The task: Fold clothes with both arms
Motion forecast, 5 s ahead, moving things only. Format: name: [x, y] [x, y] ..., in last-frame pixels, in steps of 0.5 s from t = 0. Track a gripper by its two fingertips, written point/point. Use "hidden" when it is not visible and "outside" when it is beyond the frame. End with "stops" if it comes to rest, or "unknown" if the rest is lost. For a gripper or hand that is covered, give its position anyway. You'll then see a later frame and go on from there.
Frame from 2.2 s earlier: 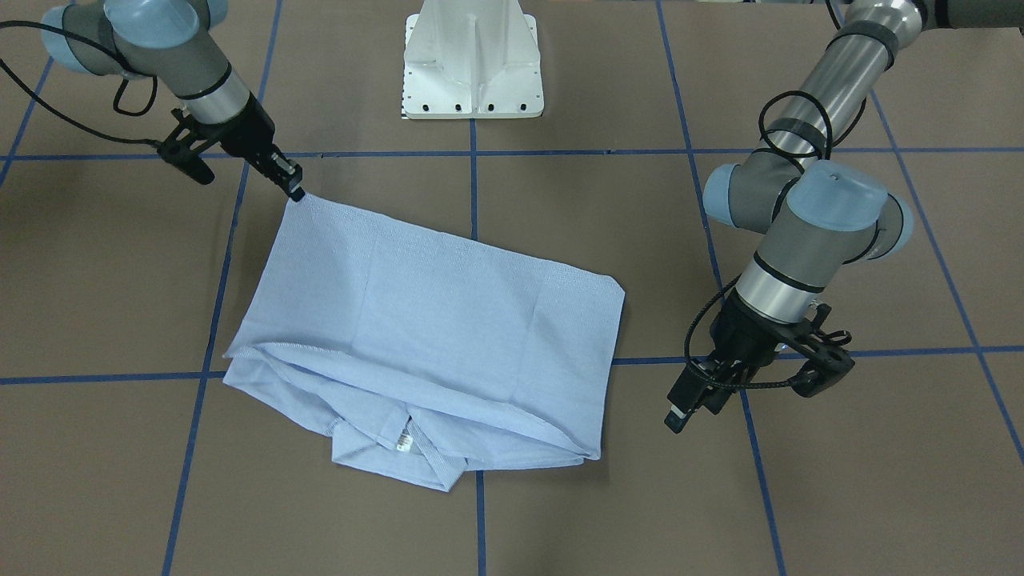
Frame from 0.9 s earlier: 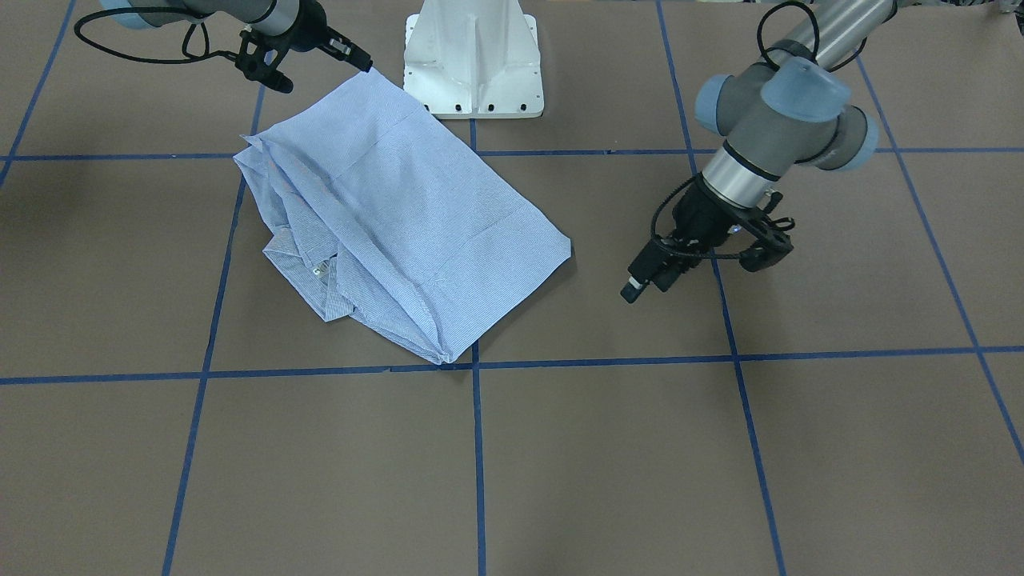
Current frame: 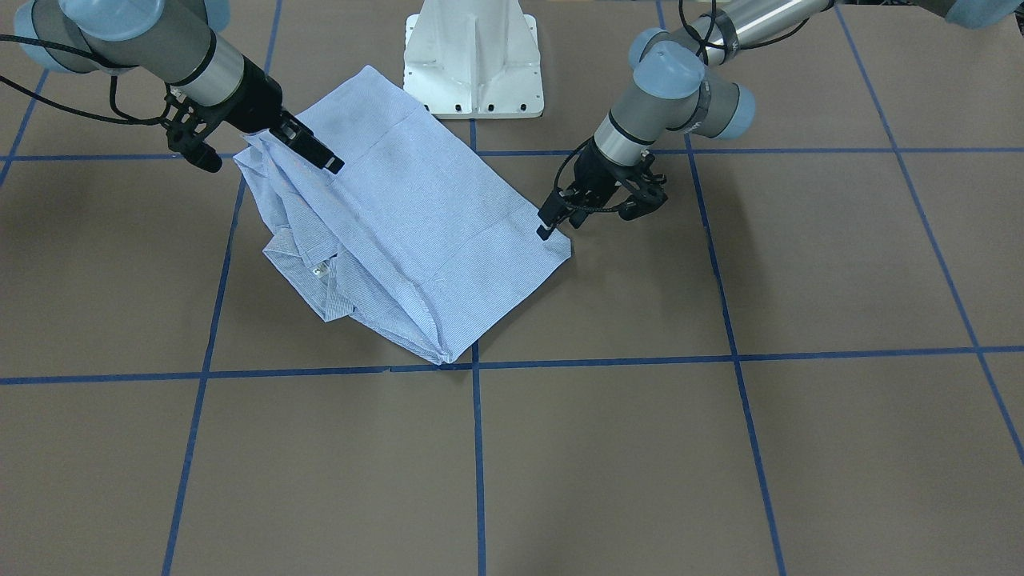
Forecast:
light blue striped shirt: [397, 219] [398, 220] [398, 221] [422, 253] [456, 300] [477, 328] stops
robot's left gripper: [571, 228]/[541, 238] [564, 231]/[541, 239] [557, 239]/[548, 242] [571, 286]/[571, 287] [591, 409]/[590, 409] [611, 444]/[591, 449] [687, 397]/[644, 402] [702, 394]/[660, 399] [708, 396]/[666, 401] [718, 397]/[676, 402] [726, 396]/[685, 402]
robot's right gripper: [340, 169]/[308, 141] [340, 169]/[308, 141] [341, 169]/[309, 141] [342, 168]/[310, 140] [341, 174]/[310, 147] [383, 203]/[351, 179] [438, 181]/[396, 167] [421, 176]/[372, 167] [375, 191]/[324, 182] [368, 198]/[316, 190] [403, 229]/[350, 221]

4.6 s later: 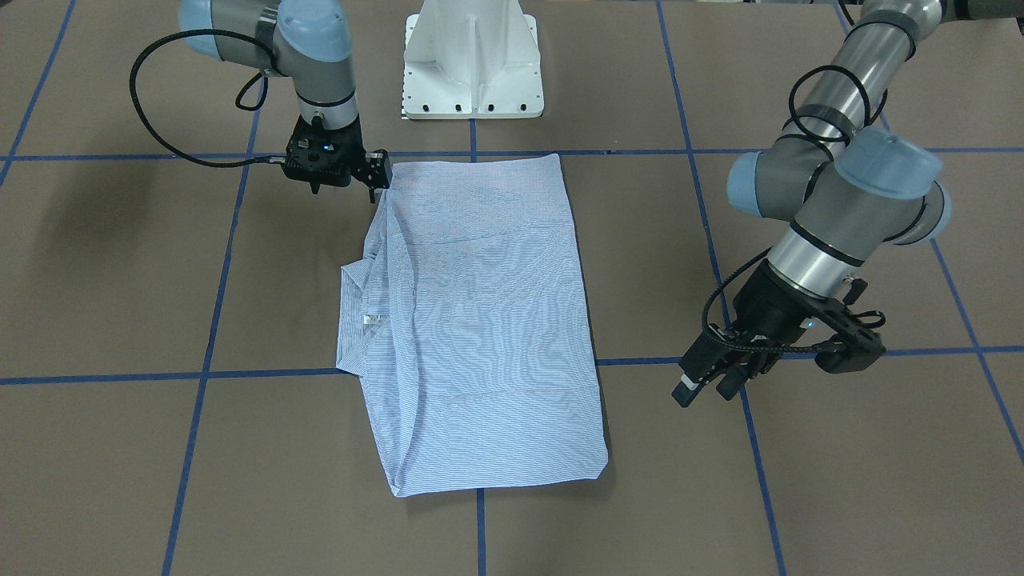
robot's left gripper: [721, 397]/[680, 402] [728, 395]/[687, 401] [730, 392]/[690, 397] [729, 389]/[689, 394] [728, 388]/[688, 393] stops
robot's right gripper: [376, 203]/[323, 195] [405, 234]/[352, 226] [413, 258]/[360, 251] [364, 277]/[309, 271] [346, 270]/[289, 265] [377, 255]/[328, 239] [420, 223]/[386, 199] [428, 197]/[400, 175] [416, 194]/[388, 171] [415, 192]/[389, 171] [404, 187]/[399, 183]

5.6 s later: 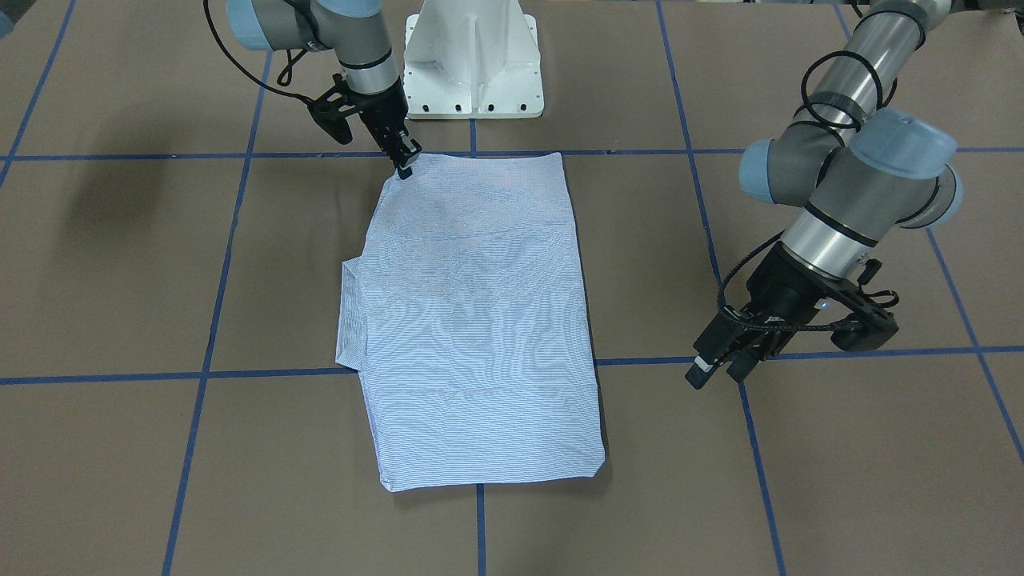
light blue striped shirt: [475, 325] [473, 321] [472, 318] [471, 316] [471, 315] [470, 313] [470, 311] [470, 311] [470, 334] [470, 357] [471, 377]
robot's left gripper: [730, 375]/[693, 381] [690, 284]/[664, 289] [609, 202]/[586, 208] [575, 170]/[554, 178] [563, 160]/[545, 166] [553, 158]/[544, 161] [544, 153]/[544, 153] [547, 153]/[547, 153] [561, 214]/[561, 214] [579, 277]/[578, 278] [573, 348]/[572, 348]
robot's right gripper: [405, 177]/[404, 176] [402, 173]/[401, 172] [403, 168]/[403, 167] [403, 165]/[402, 164] [404, 165]/[403, 164] [404, 164]/[403, 164] [404, 161]/[403, 160] [396, 168]/[395, 167] [387, 213]/[387, 212] [389, 275]/[388, 274] [393, 341]/[391, 340]

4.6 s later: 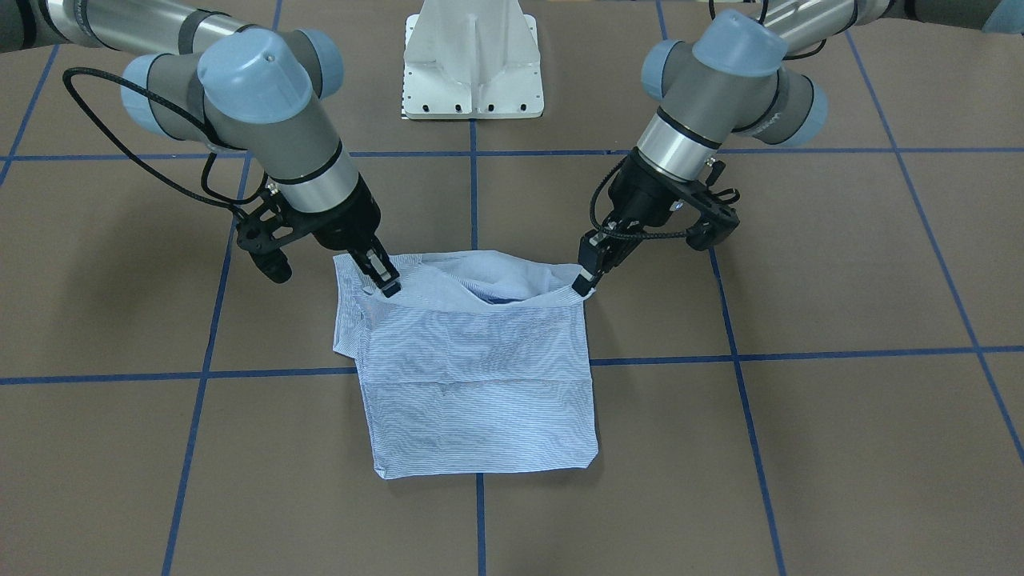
light blue striped shirt: [470, 362] [471, 381] [471, 400] [472, 418] [469, 422] stops
robot's left gripper: [579, 292]/[579, 292] [572, 361]/[571, 362] [569, 402]/[568, 403] [569, 436]/[568, 436] [609, 468]/[588, 484] [649, 443]/[615, 464] [717, 363]/[678, 364] [818, 285]/[769, 274] [935, 233]/[871, 212] outside/[956, 189] outside/[1003, 183]
robot's right gripper: [392, 290]/[391, 288] [390, 352]/[389, 350] [384, 392]/[383, 390] [384, 427]/[382, 425] [389, 484]/[363, 453] [374, 499]/[328, 449] [280, 435]/[233, 399] [161, 336]/[102, 317] [58, 260]/outside outside outside

